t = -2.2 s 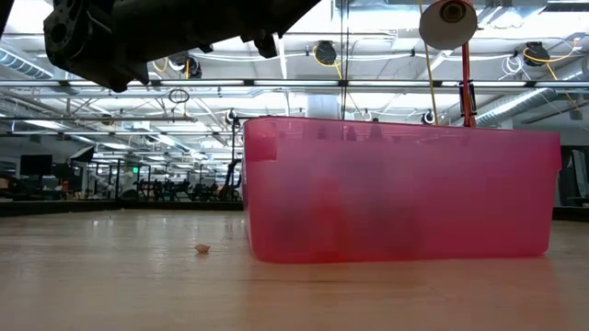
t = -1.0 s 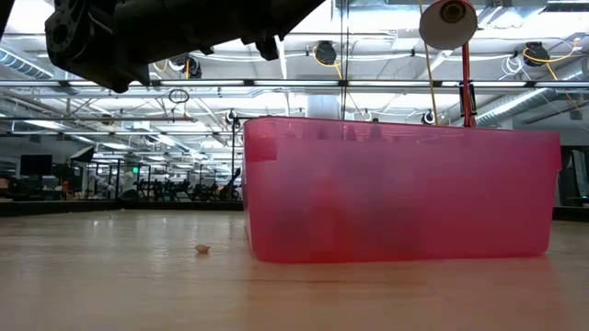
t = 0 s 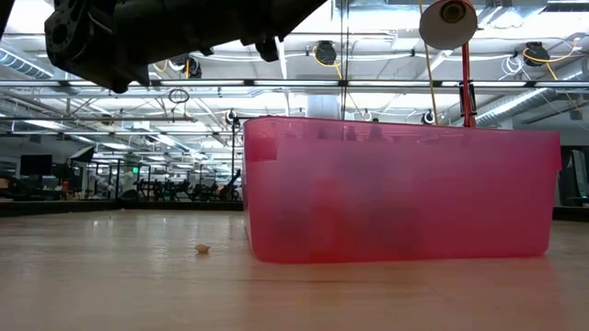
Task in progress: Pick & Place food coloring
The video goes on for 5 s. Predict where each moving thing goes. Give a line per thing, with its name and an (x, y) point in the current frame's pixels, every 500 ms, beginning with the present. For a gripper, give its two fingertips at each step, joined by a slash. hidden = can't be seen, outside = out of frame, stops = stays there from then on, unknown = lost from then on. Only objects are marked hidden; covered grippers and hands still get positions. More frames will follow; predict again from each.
translucent pink plastic bin: (401, 190) (401, 190) (401, 190) (401, 190) (401, 190) (401, 190) (415, 190) stops
small dark food coloring bottle: hidden hidden (411, 27) (439, 178) (433, 210) (433, 213) (430, 225) stops
robot's left gripper: outside outside outside outside outside outside outside outside (212, 5)/(232, 0) (175, 66)/(171, 44) (179, 83)/(173, 64)
robot's right gripper: outside outside (427, 28)/(420, 30) (457, 176)/(446, 175) (438, 196)/(427, 193) (444, 211)/(434, 208) (462, 218)/(425, 208) (447, 43)/(417, 56) outside outside outside

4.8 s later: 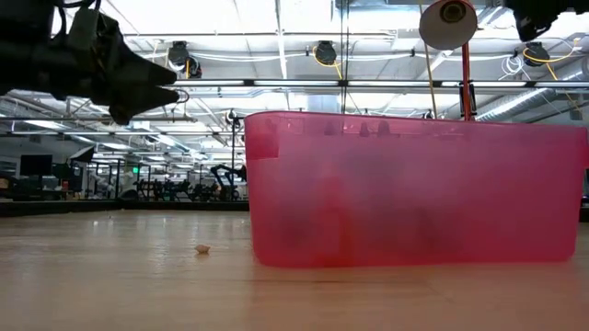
robot's left gripper: (183, 93)/(180, 75) (161, 95)/(157, 78) (146, 94)/(139, 76) (145, 92)/(136, 74) stops
robot's right gripper: outside outside outside (520, 11)/(497, 26) (466, 68)/(459, 75) (469, 79)/(459, 88) (468, 65)/(457, 75) (468, 60)/(458, 71) stops

